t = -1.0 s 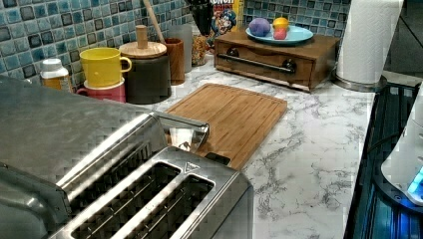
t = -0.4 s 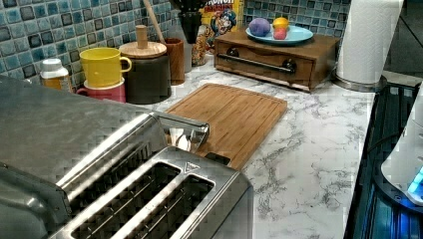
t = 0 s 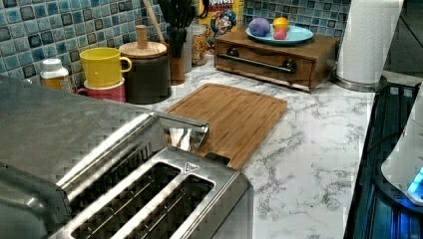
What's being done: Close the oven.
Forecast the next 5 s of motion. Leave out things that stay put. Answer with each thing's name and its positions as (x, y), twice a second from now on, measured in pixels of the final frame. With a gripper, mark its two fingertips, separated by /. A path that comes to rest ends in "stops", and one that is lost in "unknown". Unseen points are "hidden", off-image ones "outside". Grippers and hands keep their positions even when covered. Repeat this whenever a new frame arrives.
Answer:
glass oven door with metal handle: (148, 137) (148, 137) (148, 137) (148, 137) (148, 137) (148, 137) (148, 137) (147, 136) (145, 131) (135, 125) (125, 120)
black robot gripper: (174, 58)/(178, 56) (177, 87)/(181, 82) (173, 103)/(178, 96) (165, 101)/(170, 94) (162, 113)/(167, 106) (160, 119)/(165, 112) (159, 121)/(164, 114) (159, 119)/(164, 113) (157, 108)/(161, 103) (140, 93)/(145, 89) (114, 85)/(119, 82)

